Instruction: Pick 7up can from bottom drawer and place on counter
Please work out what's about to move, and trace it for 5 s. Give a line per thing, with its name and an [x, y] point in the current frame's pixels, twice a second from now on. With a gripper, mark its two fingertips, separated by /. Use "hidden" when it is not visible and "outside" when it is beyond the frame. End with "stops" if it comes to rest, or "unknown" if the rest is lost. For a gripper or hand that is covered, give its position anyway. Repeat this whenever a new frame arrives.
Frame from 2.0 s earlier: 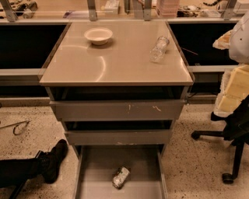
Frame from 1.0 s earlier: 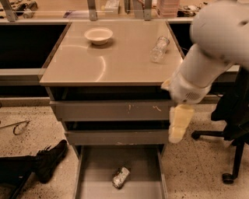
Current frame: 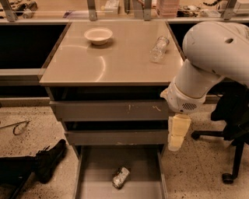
robot gripper: [160, 96]/[173, 150] [149, 124]/[157, 177] [145, 133]/[152, 186] [135, 137]/[144, 185] [128, 141]/[138, 186] [122, 145]/[133, 188] [116, 150]/[127, 189] [111, 155]/[123, 193] [105, 164]/[119, 197] [105, 168]/[120, 197] [105, 167]/[119, 197]

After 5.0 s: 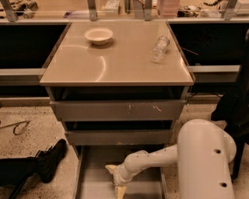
crushed 7up can: [121, 178] [121, 178] [121, 178] [121, 178] [121, 178] [121, 178] [121, 178] [120, 178] [120, 178] [124, 177] [128, 171]
robot gripper: [105, 167]/[119, 197] [108, 164]/[120, 197] [114, 164]/[124, 197] [114, 164]/[125, 197] [116, 165]/[125, 197] [116, 165]/[125, 197] [114, 163]/[122, 194] [113, 168]/[119, 192] [113, 173]/[118, 189] [118, 172]/[122, 188] [123, 165]/[126, 181]

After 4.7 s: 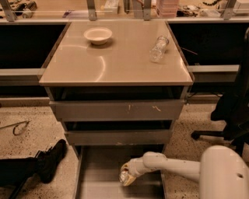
crushed 7up can: [127, 175] [129, 168] [127, 166] [123, 165] [118, 164] [114, 164] [111, 163] [106, 157] [97, 141] [93, 138] [92, 137]
robot gripper: [121, 169]/[124, 185] [124, 163]/[126, 179] [122, 160]/[124, 176] [117, 159]/[120, 176] [113, 157]/[116, 175] [109, 157]/[114, 176] [105, 156]/[111, 175] [100, 150]/[105, 169] [91, 134]/[95, 155] [86, 130]/[91, 151] [86, 128]/[91, 150]

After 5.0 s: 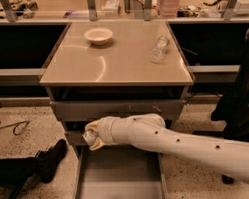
crushed 7up can: [92, 137] [74, 110] [64, 86] [59, 71] [68, 66] [80, 61] [88, 63] [87, 66] [87, 65] [87, 64] [88, 62]
robot gripper: [86, 128]/[91, 150] [66, 100]/[74, 124] [55, 76]/[64, 102] [50, 61]/[59, 88] [60, 56]/[67, 82] [75, 50]/[78, 75] [84, 52]/[86, 75] [83, 56]/[83, 79] [83, 56]/[82, 78] [84, 54]/[82, 76] [85, 48]/[82, 73]

